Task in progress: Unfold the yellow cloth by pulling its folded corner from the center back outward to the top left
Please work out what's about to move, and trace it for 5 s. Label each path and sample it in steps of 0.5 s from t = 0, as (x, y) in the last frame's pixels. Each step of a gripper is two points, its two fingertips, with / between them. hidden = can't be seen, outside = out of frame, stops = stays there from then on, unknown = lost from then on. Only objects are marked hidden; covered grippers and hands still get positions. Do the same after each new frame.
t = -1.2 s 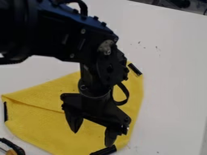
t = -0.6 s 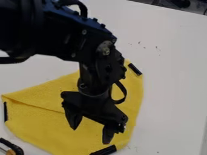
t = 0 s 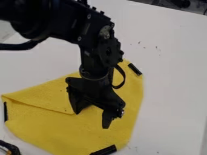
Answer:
yellow cloth: (78, 111) (78, 111) (78, 111) (78, 111) (78, 111) (77, 110) (77, 109) (76, 107) (74, 103) (73, 99) (72, 97)
black robot gripper: (77, 114)/(105, 128) (76, 101)/(99, 113) (74, 99)/(95, 112) (72, 99)/(91, 112) (71, 101)/(87, 112) (76, 104)/(83, 109) (73, 90)/(77, 94) (67, 76)/(71, 79) (61, 64)/(64, 67) (54, 52)/(57, 55) (50, 45)/(53, 48)

